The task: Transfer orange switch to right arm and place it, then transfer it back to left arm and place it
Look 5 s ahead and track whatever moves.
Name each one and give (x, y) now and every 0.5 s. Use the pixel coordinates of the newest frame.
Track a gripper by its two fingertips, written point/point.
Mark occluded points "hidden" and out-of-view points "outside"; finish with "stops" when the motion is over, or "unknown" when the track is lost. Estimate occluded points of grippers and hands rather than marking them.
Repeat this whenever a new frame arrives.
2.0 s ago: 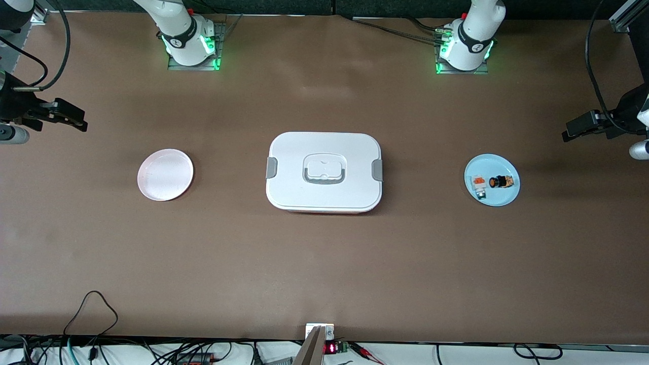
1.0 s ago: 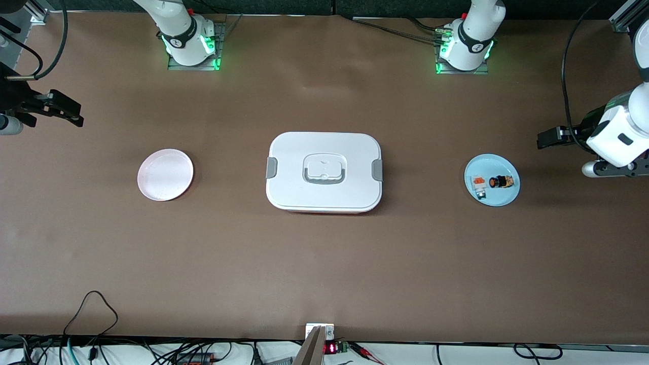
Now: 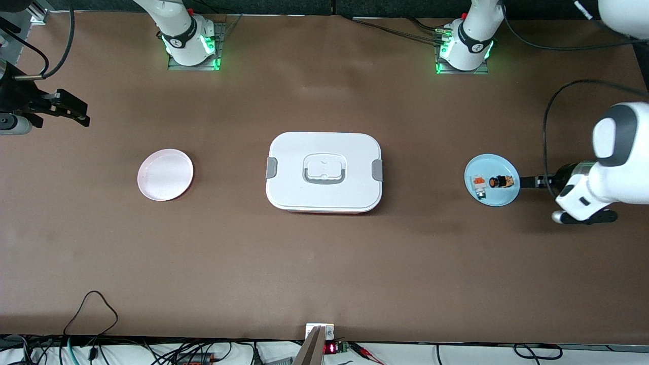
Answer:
orange and black switch: (501, 181) (501, 181) (501, 181) (501, 182) (501, 182) (501, 182) (500, 182) (498, 181) (486, 174) (459, 161) (432, 147)
robot's left gripper: (522, 182)/(554, 180) (507, 184)/(535, 182) (505, 185)/(531, 184) (499, 185)/(525, 184) (495, 184)/(520, 183) (492, 183)/(517, 182) (490, 182)/(515, 181) (491, 181)/(509, 180) (487, 177)/(506, 178) (479, 173)/(499, 178) (435, 153)/(456, 166)

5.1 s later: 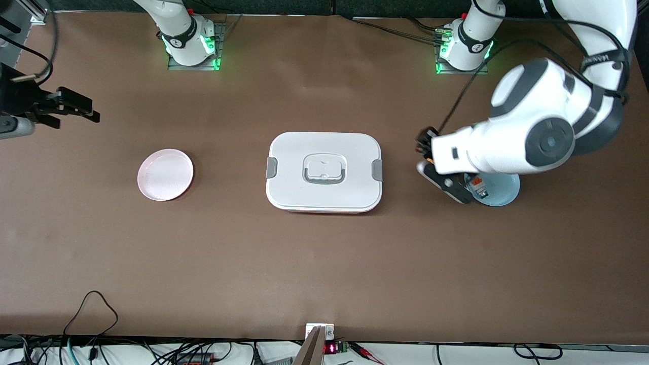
orange and black switch: (425, 143) (387, 143) (353, 139) (319, 136) (301, 135) (301, 137) (296, 132) (295, 131) (293, 130) (297, 136) (299, 139)
robot's left gripper: (420, 145)/(441, 160) (378, 129)/(398, 150) (336, 129)/(355, 154) (294, 119)/(314, 147) (291, 118)/(310, 146) (290, 120)/(310, 147) (286, 117)/(305, 144) (282, 114)/(301, 141) (282, 115)/(302, 141) (284, 121)/(306, 144) (286, 124)/(308, 146)
robot's right gripper: (60, 124)/(97, 119) (95, 114)/(120, 102) (137, 105)/(147, 86) (168, 102)/(172, 78) (187, 111)/(181, 93) (210, 122)/(201, 112) (227, 138)/(213, 139) (249, 135)/(235, 139) (259, 140)/(243, 147) (283, 140)/(268, 153) (291, 140)/(277, 153)

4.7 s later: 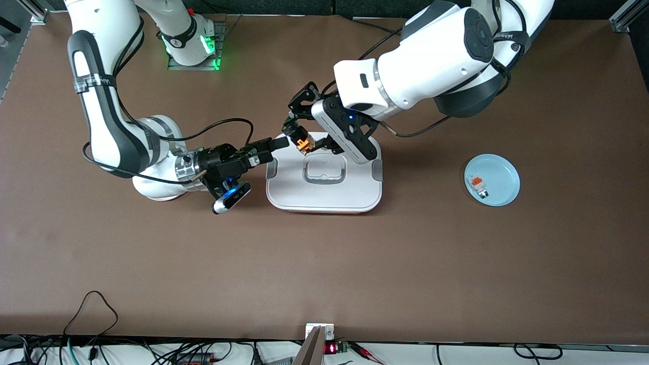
orange and black switch: (298, 139) (299, 139) (299, 139) (301, 140) (303, 142) (303, 143) (303, 143) (299, 144) (277, 149) (238, 153) (203, 152)
robot's left gripper: (286, 124)/(308, 146) (286, 124)/(308, 146) (286, 124)/(308, 147) (287, 125)/(309, 148) (288, 128)/(311, 151) (288, 128)/(311, 151) (288, 128)/(311, 152) (288, 125)/(319, 155) (293, 125)/(324, 154) (370, 130)/(402, 153) (467, 155)/(502, 168)
robot's right gripper: (288, 140)/(274, 153) (291, 140)/(276, 153) (302, 137)/(286, 152) (310, 137)/(294, 152) (312, 142)/(303, 148) (312, 143)/(303, 148) (312, 144)/(303, 148) (311, 146)/(302, 148) (285, 155)/(277, 156) (244, 161)/(241, 159) (202, 159)/(205, 155)

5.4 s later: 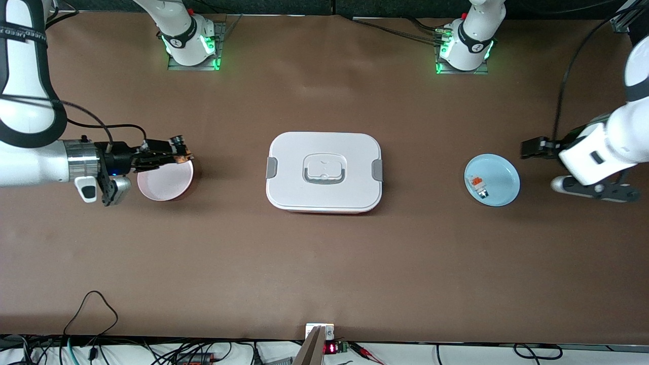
orange and black switch: (180, 150) (143, 150) (126, 171) (144, 173) (152, 174) (159, 176) stops
robot's left gripper: (524, 155)/(565, 161) (566, 142)/(610, 143) (568, 148)/(613, 148) (565, 149)/(610, 148) (546, 148)/(588, 147) (599, 129)/(639, 133) (586, 131)/(625, 138) (588, 144)/(631, 150) (586, 151)/(630, 157) (585, 151)/(629, 157) (587, 140)/(632, 146)
robot's right gripper: (179, 158)/(185, 151) (140, 156)/(149, 143) (122, 180)/(127, 165) (141, 180)/(141, 168) (150, 179)/(150, 168) (158, 184)/(159, 173) (162, 183)/(162, 172) (157, 184)/(159, 165) (120, 186)/(129, 156) (118, 170)/(143, 144) (76, 120)/(112, 116)

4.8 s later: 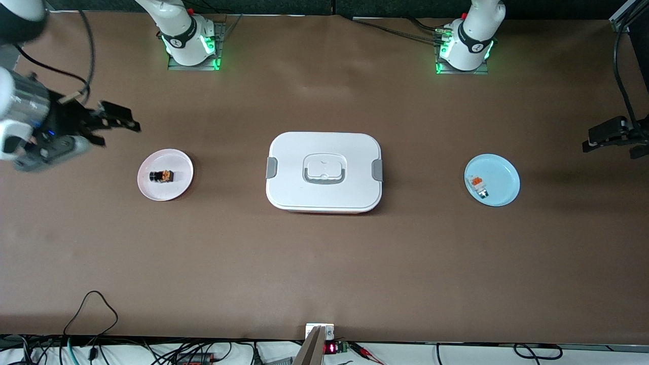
robot's left gripper: (584, 149)/(629, 155) (580, 130)/(626, 136) (566, 127)/(611, 134) (565, 129)/(609, 134) (562, 131)/(605, 133) (569, 131)/(612, 132) (572, 132)/(615, 132) (568, 130)/(612, 131) stops
robot's right gripper: (106, 144)/(138, 130) (43, 111)/(85, 113) (34, 115)/(76, 121) (36, 113)/(77, 119) (36, 109)/(77, 113) (37, 113)/(78, 116) (32, 108)/(73, 112) (32, 107)/(74, 110) (39, 107)/(81, 109) (62, 132)/(100, 133) (88, 155)/(123, 156)

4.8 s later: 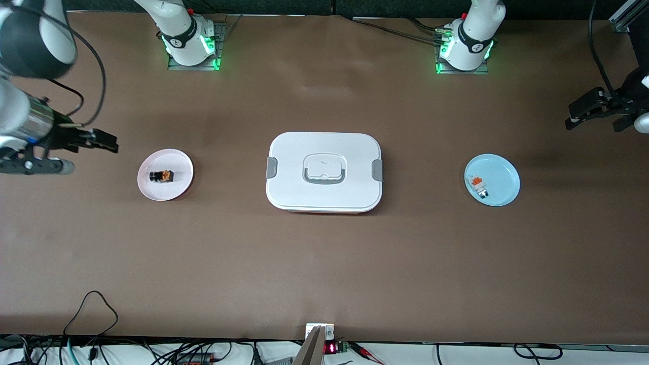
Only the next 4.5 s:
robot's left gripper: (567, 127)/(612, 128) (567, 126)/(611, 128) (566, 126)/(611, 128) (565, 126)/(609, 128) (561, 126)/(605, 128) (560, 125)/(605, 128) (560, 125)/(605, 128) (560, 124)/(604, 127) (558, 124)/(601, 126) (554, 129)/(596, 131)
robot's right gripper: (77, 148)/(114, 149) (104, 160)/(135, 161) (129, 172)/(157, 173) (146, 180)/(172, 180) (149, 180)/(174, 180) (146, 179)/(172, 178) (148, 174)/(173, 174) (147, 172)/(172, 173) (150, 174)/(174, 174) (153, 174)/(172, 173)

